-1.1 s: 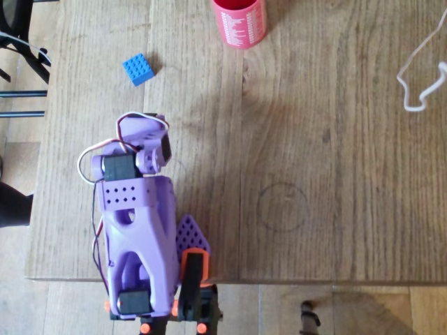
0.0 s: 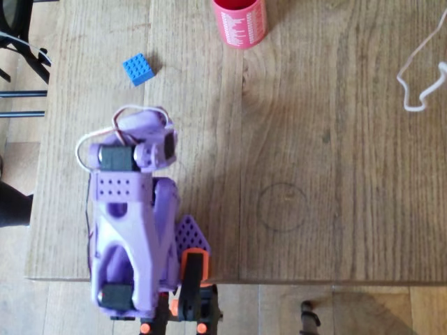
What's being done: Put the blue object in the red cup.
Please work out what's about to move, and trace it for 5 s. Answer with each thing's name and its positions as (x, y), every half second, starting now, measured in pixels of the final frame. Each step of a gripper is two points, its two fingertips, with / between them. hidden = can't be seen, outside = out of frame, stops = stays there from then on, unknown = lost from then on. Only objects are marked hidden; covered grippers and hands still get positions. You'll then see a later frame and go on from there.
purple robot gripper: (166, 127)/(162, 122) (146, 100)/(141, 94) (126, 73)/(121, 66) (115, 50)/(109, 40) (125, 54)/(119, 40) (139, 73)/(130, 54) (141, 82)/(131, 57) (146, 93)/(132, 57) (153, 92)/(140, 57) (158, 84)/(146, 51) (154, 57)/(145, 29)

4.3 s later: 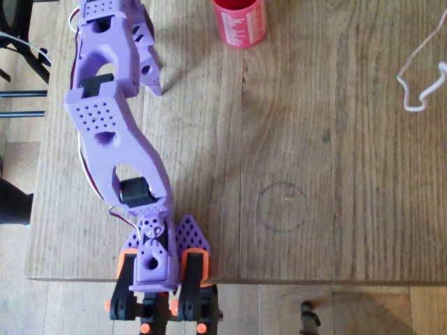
purple robot gripper: (159, 95)/(147, 59) (156, 68)/(145, 38) (152, 41)/(144, 16) outside outside outside outside outside outside (59, 13)/(54, 3) (121, 62)/(117, 55)

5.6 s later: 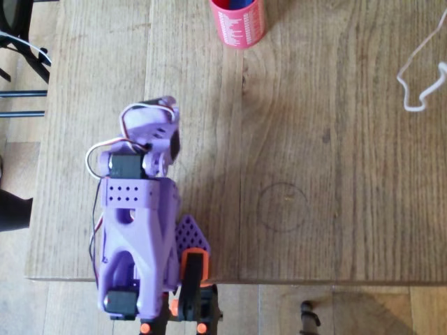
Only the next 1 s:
purple robot gripper: (172, 105)/(170, 98) (181, 116)/(177, 109) (181, 116)/(177, 109)

